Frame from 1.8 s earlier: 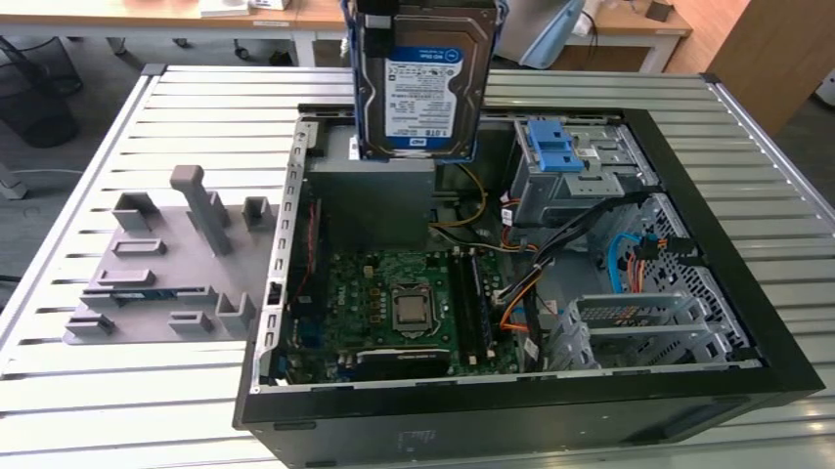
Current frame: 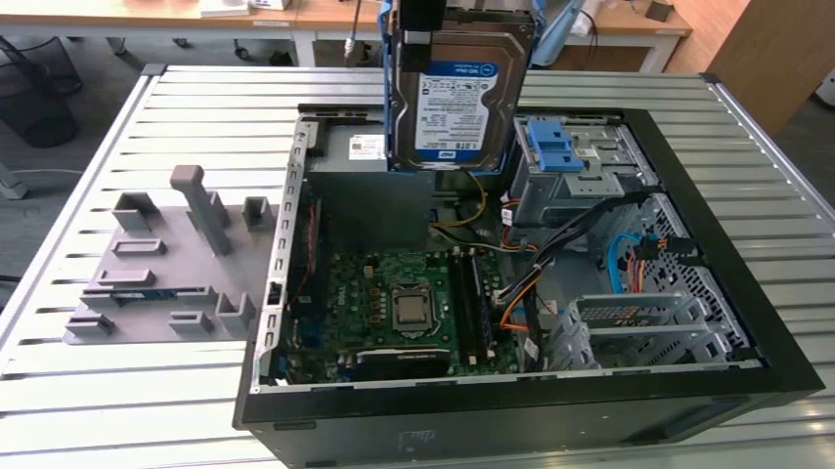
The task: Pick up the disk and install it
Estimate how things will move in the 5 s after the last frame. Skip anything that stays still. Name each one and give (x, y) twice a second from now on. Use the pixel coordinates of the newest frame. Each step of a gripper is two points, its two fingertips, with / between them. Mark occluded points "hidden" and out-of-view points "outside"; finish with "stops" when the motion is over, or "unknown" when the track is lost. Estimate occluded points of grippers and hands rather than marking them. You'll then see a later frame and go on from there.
hard drive in blue caddy: (455, 92) (456, 93) (456, 94) (457, 95) (458, 101) (461, 108) (464, 117) (472, 124) (488, 129) (499, 134) (505, 142)
gripper: (415, 50)/(416, 69) (416, 50)/(417, 69) (416, 50)/(417, 69) (416, 52)/(417, 71) (417, 58)/(418, 78) (418, 64)/(419, 85) (419, 73)/(420, 95) (424, 81)/(425, 104) (442, 86)/(445, 109) (457, 88)/(461, 111) (460, 98)/(464, 122)

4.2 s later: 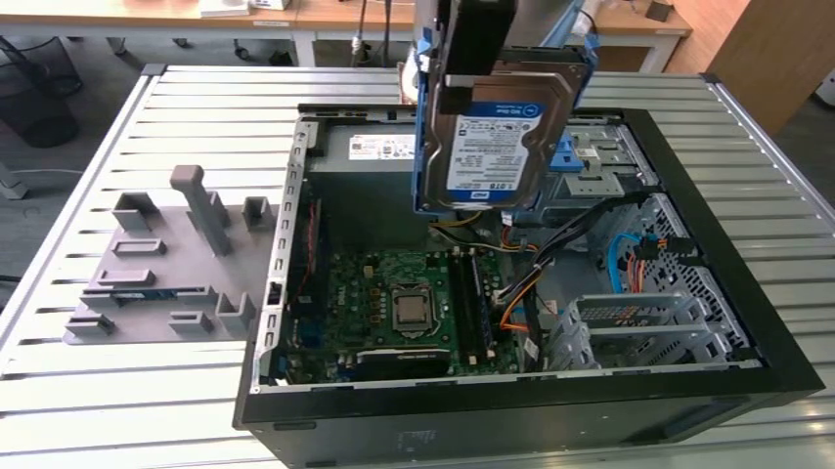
hard drive in blue caddy: (494, 130) (502, 137) (506, 148) (509, 163) (521, 169) (532, 176) (544, 182) (551, 189) (558, 195) (565, 201) (575, 204)
gripper: (452, 87)/(455, 110) (459, 91)/(462, 114) (461, 104)/(465, 128) (464, 119)/(468, 145) (469, 132)/(474, 160) (489, 136)/(495, 164) (499, 138)/(506, 166) (501, 146)/(508, 175) (504, 155)/(511, 184) (512, 157)/(519, 187) (532, 158)/(541, 188)

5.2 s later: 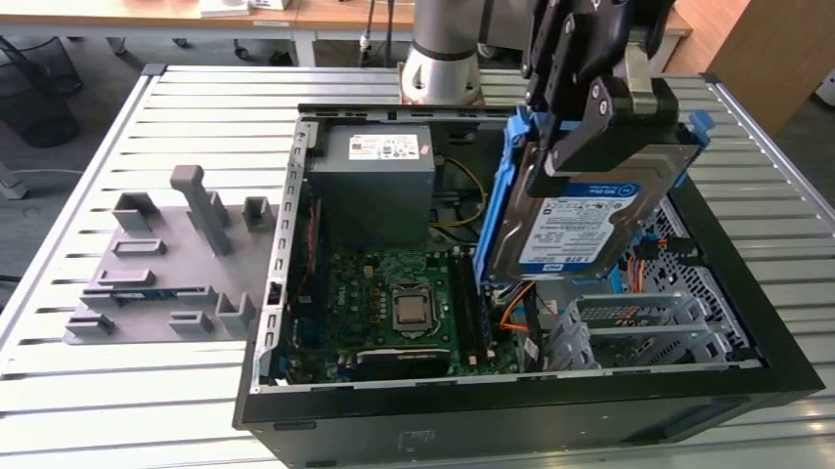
hard drive in blue caddy: (581, 205) (586, 211) (592, 216) (604, 221) (616, 226) (626, 228) (636, 231) (644, 233) (647, 236) (654, 239) (664, 239)
gripper: (534, 160)/(543, 190) (536, 168)/(545, 199) (546, 173)/(556, 203) (567, 175)/(579, 206) (571, 181)/(583, 212) (580, 185)/(592, 217) (597, 187)/(610, 218) (599, 192)/(612, 224) (601, 196)/(615, 228) (612, 197)/(627, 229) (626, 198)/(641, 229)

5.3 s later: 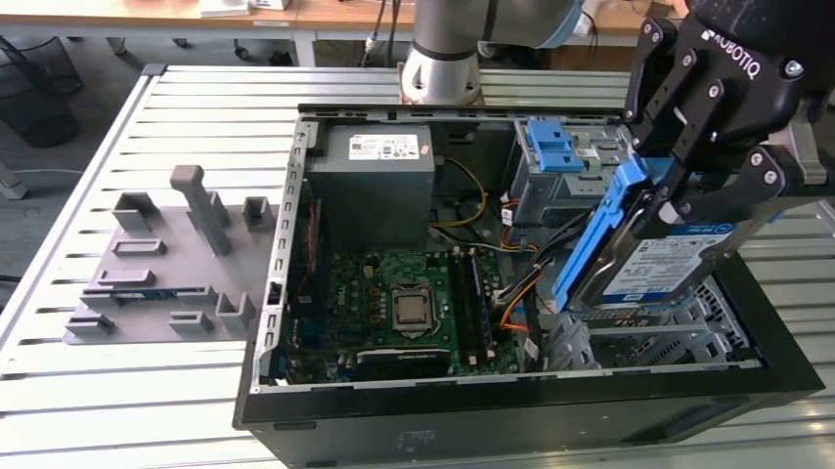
hard drive in blue caddy: (671, 240) (675, 240) (681, 241) (686, 243) (690, 244) (692, 245) (695, 249) (697, 251) stops
gripper: (630, 198)/(646, 229) (634, 199)/(650, 230) (641, 200)/(658, 232) (648, 202)/(664, 234) (653, 204)/(670, 235) (654, 204)/(671, 235) (658, 207)/(675, 239) (659, 211)/(676, 242) stops

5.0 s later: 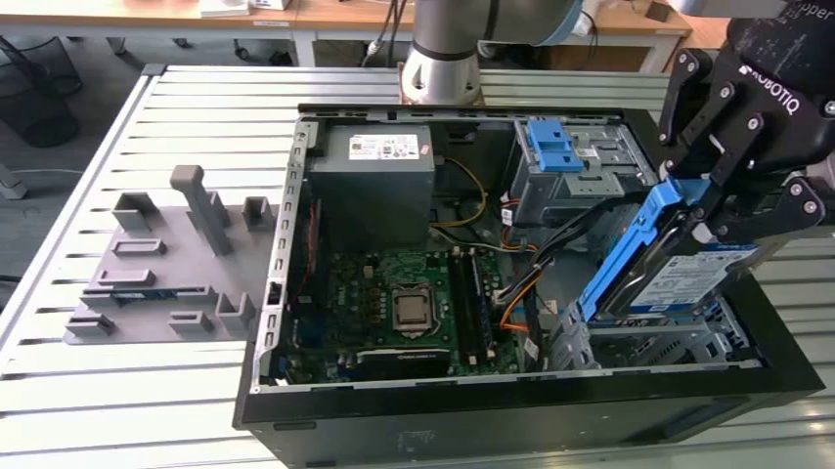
hard drive in blue caddy: (697, 255) (695, 257) (693, 260) (691, 263) (688, 265) (686, 269) (682, 273) (680, 276) stops
gripper: (661, 215)/(678, 246) (660, 217)/(676, 248) (658, 220)/(675, 250) (657, 222)/(673, 253) (655, 225)/(671, 255) (652, 228)/(668, 259) (649, 232)/(665, 263) (647, 235)/(662, 265) stops

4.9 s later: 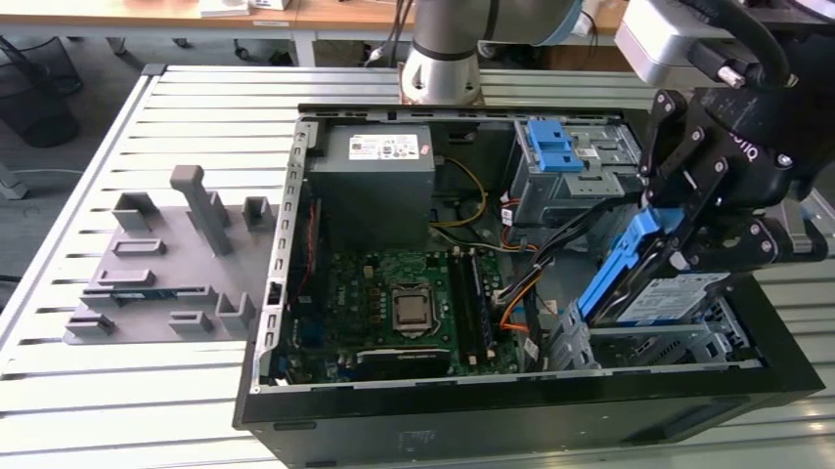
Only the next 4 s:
hard drive in blue caddy: (676, 280) (674, 283) (672, 285) (671, 287) (669, 290) (667, 292) (665, 295) stops
gripper: (644, 240)/(658, 270) (642, 242)/(656, 272) (640, 245)/(654, 275) (638, 247)/(652, 277) (636, 250)/(650, 279) (634, 253)/(648, 282) (632, 255)/(645, 285) (630, 258)/(643, 287) (628, 261)/(641, 290)

